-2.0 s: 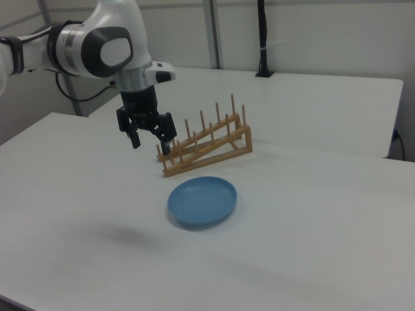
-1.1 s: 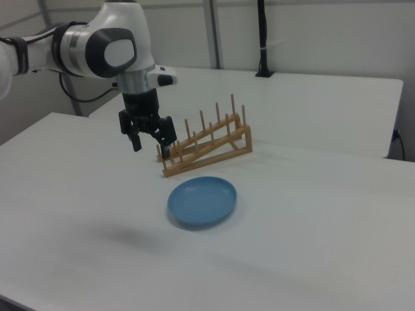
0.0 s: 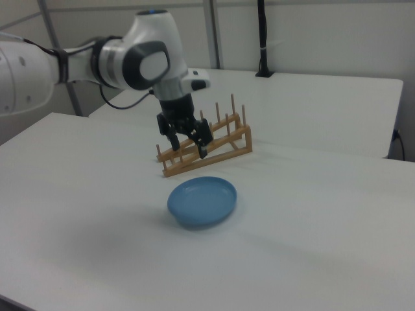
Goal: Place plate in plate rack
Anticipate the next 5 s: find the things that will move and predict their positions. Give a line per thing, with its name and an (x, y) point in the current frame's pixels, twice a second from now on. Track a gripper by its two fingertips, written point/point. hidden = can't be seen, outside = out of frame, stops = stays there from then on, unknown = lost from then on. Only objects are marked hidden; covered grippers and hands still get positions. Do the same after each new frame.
blue plate: (202, 201) (202, 201) (202, 201) (201, 201) (199, 201) (204, 200) (211, 199) (217, 198) (215, 199) stops
gripper: (204, 157)/(179, 150) (225, 186)/(201, 177) (227, 204)/(208, 197) (231, 213)/(216, 207) (228, 220)/(218, 217) (227, 215)/(221, 213) (241, 177)/(241, 177) (249, 138)/(249, 138) (250, 182)/(232, 177) (247, 209)/(221, 200) (243, 220)/(224, 212)

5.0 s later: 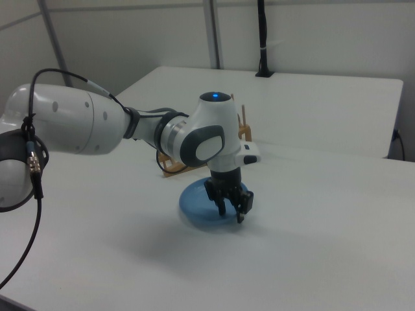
blue plate: (214, 201) (212, 202) (210, 203) (209, 200) (213, 174) (217, 148) (212, 132) (202, 119) (192, 105) (189, 106) (189, 112)
gripper: (242, 221)/(224, 214) (236, 221)/(230, 218) (236, 219)/(231, 217) (241, 214)/(236, 212) (247, 194)/(244, 193) (252, 136)/(250, 136) (232, 98)/(230, 98) (203, 76)/(201, 77) (195, 74)/(194, 75) (189, 66)/(188, 67) (189, 72)/(189, 74)

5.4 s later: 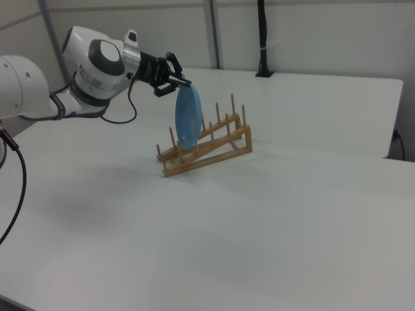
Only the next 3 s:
blue plate: (189, 116) (187, 120) (186, 124) (185, 127) stops
gripper: (190, 83)/(189, 85) (188, 88)/(188, 89) (184, 86)/(180, 96) (173, 73)/(158, 93) (153, 103)/(135, 102) (147, 136)/(125, 130) (139, 144)/(114, 137)

